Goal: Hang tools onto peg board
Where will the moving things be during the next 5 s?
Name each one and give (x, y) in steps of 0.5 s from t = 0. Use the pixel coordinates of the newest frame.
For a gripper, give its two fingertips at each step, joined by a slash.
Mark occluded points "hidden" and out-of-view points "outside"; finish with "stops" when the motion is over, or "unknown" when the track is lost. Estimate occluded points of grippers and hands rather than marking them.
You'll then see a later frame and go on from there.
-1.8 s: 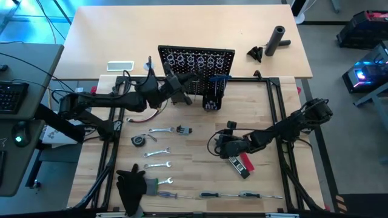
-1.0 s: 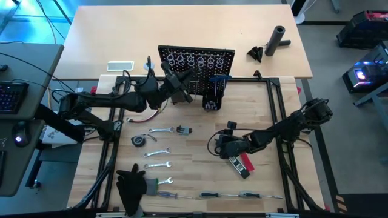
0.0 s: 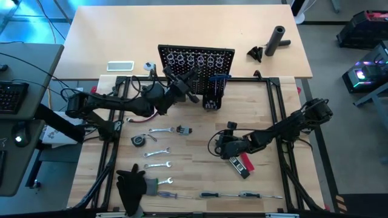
robot's left gripper: (196, 70)/(197, 71) (196, 68)/(196, 69) (195, 67)/(195, 67) (194, 67)/(195, 69) (192, 67)/(195, 69) (188, 66)/(195, 73) (180, 73)/(187, 81) (172, 87)/(178, 96) (171, 112)/(174, 121) (176, 135)/(177, 144) (173, 141)/(174, 150)
robot's right gripper: (215, 139)/(216, 134) (215, 139)/(216, 134) (215, 140)/(216, 134) (215, 140)/(216, 134) (215, 140)/(216, 134) (215, 140)/(216, 134) (215, 139)/(216, 134) (214, 139)/(216, 134) (207, 145)/(206, 139) (190, 145)/(190, 136) (183, 133)/(184, 125)

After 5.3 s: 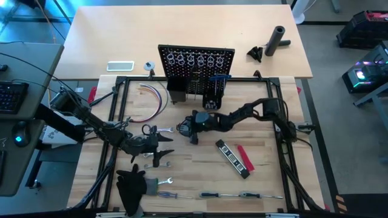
hex key set: (184, 130) (184, 130) (189, 129) (192, 128) (194, 128) (196, 129) (195, 129) (194, 129) (192, 129) stops
robot's left gripper: (173, 141)/(174, 150) (173, 140)/(175, 149) (173, 140)/(175, 149) (175, 135)/(177, 144) (186, 135)/(187, 143) (188, 130)/(188, 139) stops
robot's right gripper: (182, 135)/(183, 127) (182, 136)/(183, 129) (187, 133)/(187, 130) (189, 133)/(189, 133) (191, 133)/(191, 130) (195, 135)/(196, 130) (196, 137)/(196, 131) (195, 139)/(194, 132) (196, 141)/(195, 132) (197, 138)/(196, 129) (195, 136)/(195, 131)

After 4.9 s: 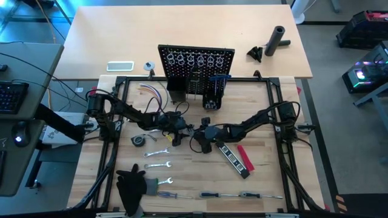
hex key set: (190, 129) (189, 128) (189, 128) (190, 129) (197, 122) (208, 110) (212, 103) stops
robot's left gripper: (189, 130)/(189, 137) (189, 128)/(189, 136) (192, 125)/(192, 132) (192, 129)/(192, 131) (198, 123)/(198, 125) (205, 103)/(205, 105) (212, 98)/(212, 100) (212, 100)/(212, 104) (213, 102)/(213, 110) (200, 126)/(199, 134) (190, 139)/(188, 146)
robot's right gripper: (196, 137)/(195, 130) (196, 132)/(196, 131) (195, 133)/(195, 131) (195, 133)/(196, 131) (204, 129)/(205, 125) (224, 130)/(226, 127) (231, 134)/(232, 131) (234, 136)/(236, 132) (234, 139)/(236, 135) (233, 153)/(235, 149) (224, 162)/(226, 153)

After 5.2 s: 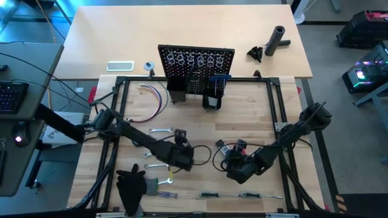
black and silver spirit level: (233, 159) (233, 159) (233, 157) (234, 154) (236, 152) (236, 151) (236, 151) (231, 152) (227, 156) (228, 161) (229, 165)
red flat tool: (246, 158) (246, 158) (246, 158) (250, 154) (252, 150) stops
robot's left gripper: (185, 139)/(184, 146) (188, 149)/(188, 157) (191, 152)/(191, 160) (191, 152)/(192, 160) (192, 152)/(192, 160) (192, 152)/(192, 160) (192, 152)/(192, 160) (196, 151)/(196, 159) (200, 150)/(200, 159) (202, 155)/(200, 165) (210, 157)/(207, 167)
robot's right gripper: (223, 160)/(226, 152) (223, 153)/(226, 146) (222, 152)/(226, 145) (224, 149)/(225, 147) (223, 148)/(223, 147) (225, 149)/(229, 139) (225, 150)/(228, 143) (219, 152)/(221, 146) (215, 156)/(215, 149) (218, 167)/(215, 159) (218, 171)/(214, 164)

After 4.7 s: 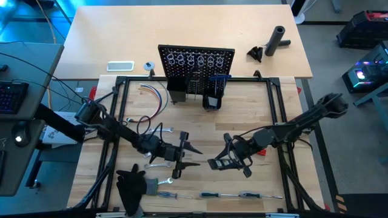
black and silver spirit level: (229, 162) (228, 165) (228, 165) (228, 165) (218, 165) (193, 149) (168, 109) (165, 90) (166, 84) stops
robot's left gripper: (203, 155)/(201, 165) (211, 158)/(207, 168) (216, 164)/(211, 173) (216, 166)/(213, 172) (215, 168)/(213, 171) (193, 154)/(191, 157) (172, 105)/(172, 108) (174, 87)/(174, 89) (174, 82)/(174, 84) (176, 80)/(177, 82) (173, 79)/(175, 85)
robot's right gripper: (219, 168)/(215, 161) (218, 173)/(214, 166) (218, 171)/(213, 164) (218, 172)/(213, 164) (218, 172)/(213, 164) (214, 165)/(210, 155) (213, 161)/(210, 151) (213, 161)/(210, 151) (213, 161)/(210, 151) (214, 161)/(212, 152) (225, 162)/(225, 153)

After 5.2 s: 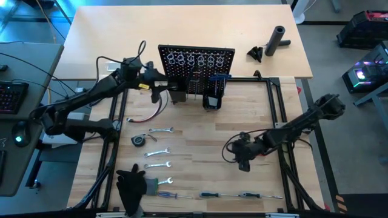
red flat tool: (252, 150) (252, 150) (252, 150) (250, 152) (239, 152) (227, 152) (217, 151) (215, 146) (213, 140) (210, 139) (206, 144)
robot's left gripper: (170, 78)/(171, 86) (164, 88)/(165, 96) (166, 102)/(166, 111) (167, 107)/(167, 117) (176, 129)/(174, 139) (186, 142)/(183, 152) (197, 143)/(195, 152) (204, 137)/(202, 143) (205, 132)/(204, 138) (204, 132)/(202, 138) (197, 131)/(195, 136)
robot's right gripper: (233, 159)/(233, 150) (249, 155)/(251, 146) (254, 157)/(256, 149) (253, 156)/(254, 152) (241, 159)/(242, 155) (225, 160)/(225, 155) (217, 154)/(217, 150) (214, 145)/(215, 141) (214, 144)/(215, 140) (207, 146)/(208, 142) (204, 147)/(204, 142)

